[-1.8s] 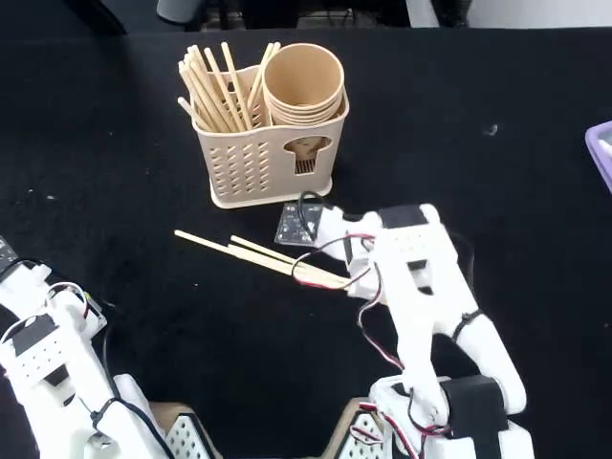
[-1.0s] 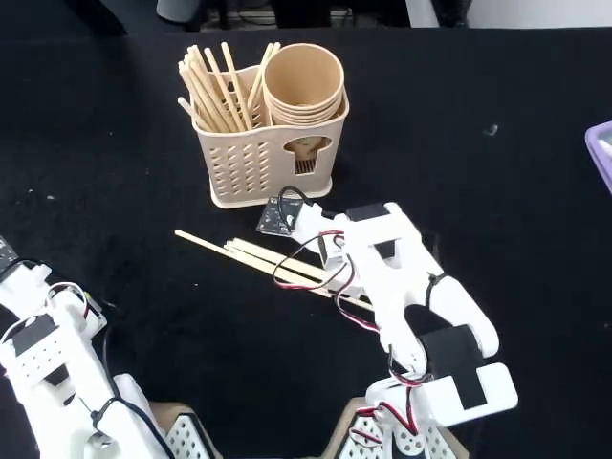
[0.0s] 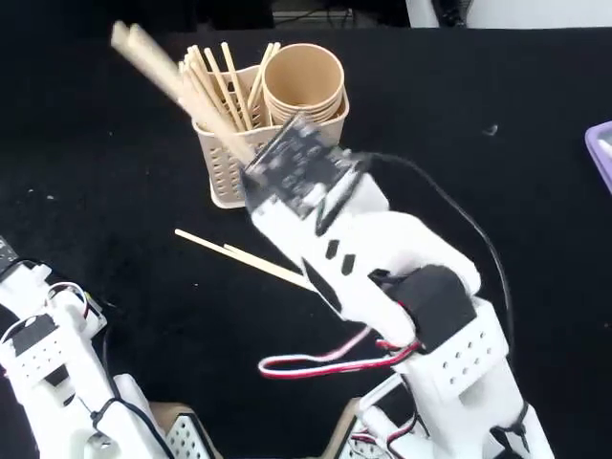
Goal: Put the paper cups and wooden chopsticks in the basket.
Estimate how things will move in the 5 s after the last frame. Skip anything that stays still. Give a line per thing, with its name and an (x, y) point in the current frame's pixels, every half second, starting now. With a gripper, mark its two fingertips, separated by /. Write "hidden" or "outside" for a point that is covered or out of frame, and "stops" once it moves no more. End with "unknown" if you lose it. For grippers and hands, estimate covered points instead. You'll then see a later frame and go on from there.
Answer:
wooden chopstick: (253, 264) (253, 264) (253, 264) (253, 264) (253, 264) (253, 259) (253, 267) (253, 269) (253, 269) (255, 274) (233, 223)
wooden chopstick: (303, 278) (303, 278) (303, 278) (303, 278) (303, 278) (306, 273) (294, 256) (272, 261) (276, 267) (283, 277) (262, 233)
wooden chopstick: (209, 124) (212, 67) (210, 73) (232, 111) stops
wooden chopstick: (218, 120) (217, 65) (215, 71) (236, 111) stops
right gripper: (243, 172)/(256, 157) (207, 74)/(223, 66) (212, 95)/(231, 86) (252, 174)/(279, 159) (271, 271)/(286, 246) (275, 269)/(282, 256) (278, 254)/(283, 246) (255, 264)/(266, 247) (245, 270)/(256, 251) (246, 276)/(251, 262) (235, 230)/(241, 221)

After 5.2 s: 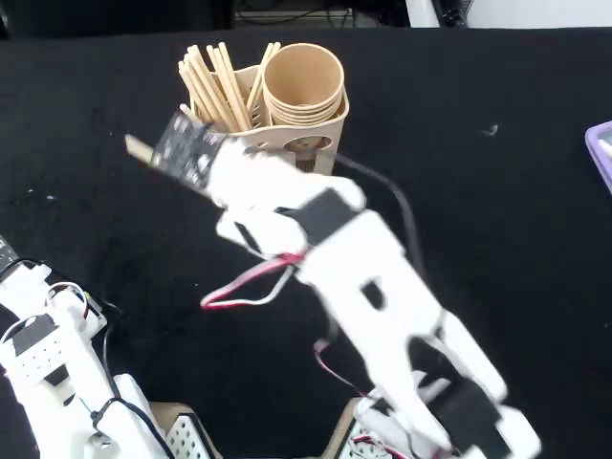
wooden chopstick: (218, 187) (224, 161) (230, 135) (236, 109) stops
wooden chopstick: (247, 201) (241, 170) (236, 140) (230, 109) stops
left gripper: (63, 308)/(71, 302) (63, 308)/(71, 302) (63, 308)/(71, 302) (63, 308)/(71, 302) (73, 303)/(81, 299) (89, 302)/(97, 299) (114, 306)/(123, 305) (140, 310)/(148, 311) stops
right gripper: (228, 198)/(234, 189) (227, 152)/(244, 145) (226, 106)/(255, 101) (226, 60)/(265, 57) (327, 164)/(348, 161) (389, 240)/(399, 238) (392, 274)/(401, 273) (394, 308)/(404, 308) stops

